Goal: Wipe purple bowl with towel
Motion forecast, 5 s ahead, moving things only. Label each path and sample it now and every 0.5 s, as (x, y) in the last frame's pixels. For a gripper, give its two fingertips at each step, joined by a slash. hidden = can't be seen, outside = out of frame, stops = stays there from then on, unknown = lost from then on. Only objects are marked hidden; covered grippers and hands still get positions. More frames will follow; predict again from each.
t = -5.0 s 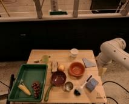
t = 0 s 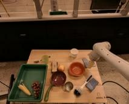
robot's right gripper: (89, 68)/(88, 56) (88, 68)/(88, 57) (88, 68)/(88, 57) (88, 69)/(88, 58) (89, 68)/(89, 58) (90, 69)/(89, 58) (90, 70)/(89, 59) (89, 67)/(88, 61) (89, 65)/(89, 65) (90, 66)/(89, 65) (91, 67)/(89, 62)

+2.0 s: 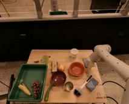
robot's right gripper: (89, 68)/(89, 58) (90, 69)/(89, 58) (90, 70)/(89, 59) (89, 67)/(88, 61) (89, 65)/(89, 65) (90, 66)/(89, 65) (91, 67)/(89, 62) (92, 70)/(89, 59) (91, 70)/(88, 59) (91, 69)/(88, 61) (90, 67)/(90, 65)

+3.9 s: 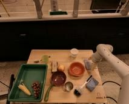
gray folded towel: (89, 65) (88, 64) (87, 64) (86, 64) (85, 64) (84, 64) (82, 63) (81, 63) (80, 63) (78, 64) (77, 66)
robot's right gripper: (91, 70)/(88, 59) (91, 70)/(88, 61) (90, 67)/(89, 64) (92, 65)/(92, 64) (94, 61)/(94, 61) (92, 61)/(92, 61) (90, 61)/(90, 61) (87, 62)/(87, 61) (84, 63)/(83, 63) (82, 66)/(81, 65) (80, 67)/(79, 67)

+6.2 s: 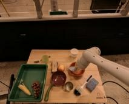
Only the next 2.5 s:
gray folded towel: (73, 69) (73, 70) (66, 71) (60, 71) (55, 74) (51, 78)
robot's right gripper: (76, 70)/(76, 69) (76, 70)/(75, 70) (75, 71)/(74, 70) (65, 71)/(64, 70) (59, 74)/(58, 73) (54, 76)/(53, 76)

